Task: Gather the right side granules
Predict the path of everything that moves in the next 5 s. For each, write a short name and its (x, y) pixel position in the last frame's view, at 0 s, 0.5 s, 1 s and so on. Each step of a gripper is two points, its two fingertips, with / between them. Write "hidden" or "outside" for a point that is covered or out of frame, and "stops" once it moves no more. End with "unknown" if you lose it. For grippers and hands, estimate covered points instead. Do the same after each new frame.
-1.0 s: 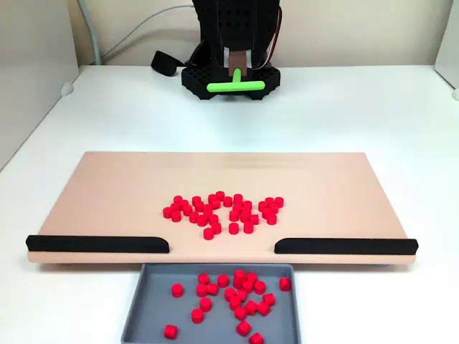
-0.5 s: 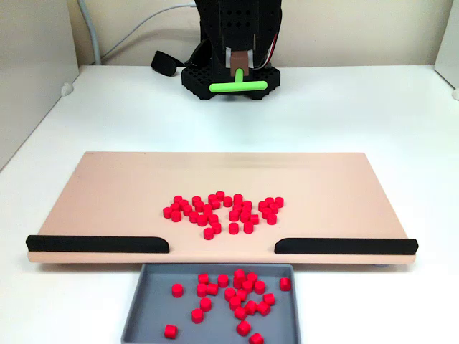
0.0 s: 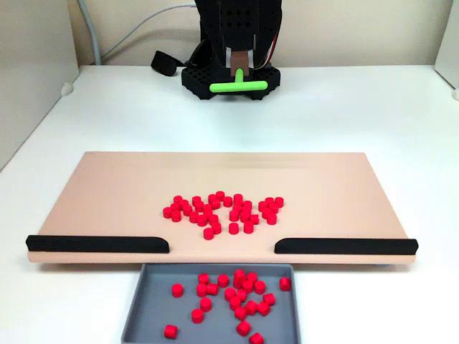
green T-shaped sweeper with brown handle: (239, 74) (239, 74) (226, 76) (190, 80) (158, 82) (139, 107) (112, 137) (113, 161) (114, 186) (119, 193) (126, 196)
gripper: (229, 62)/(242, 62) (229, 62)/(242, 62) (219, 65)/(232, 65) (164, 68)/(177, 67) (126, 74)/(135, 71) (108, 101)/(115, 97) (75, 132)/(84, 127) (77, 164)/(85, 157) (75, 185)/(83, 178) (85, 195)/(93, 187) (88, 200)/(95, 192)

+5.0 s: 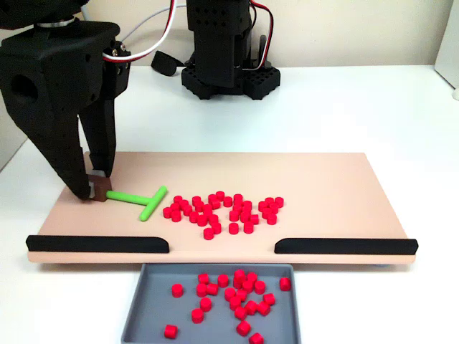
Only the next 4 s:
green T-shaped sweeper with brown handle: (126, 196) (135, 198) (144, 199) (156, 200) (171, 202) (147, 178) (134, 154) (168, 132) (201, 110)
pile of red granules: (222, 212) (223, 212) (225, 213) (229, 213) (235, 213) stops
gripper: (88, 200)/(95, 192) (97, 202)/(104, 194) (108, 204)/(115, 195) (118, 206)/(124, 197) (133, 208)/(138, 199) (135, 208)/(140, 199) (88, 144)/(100, 140) (176, 99)/(190, 100) (207, 83)/(221, 83)

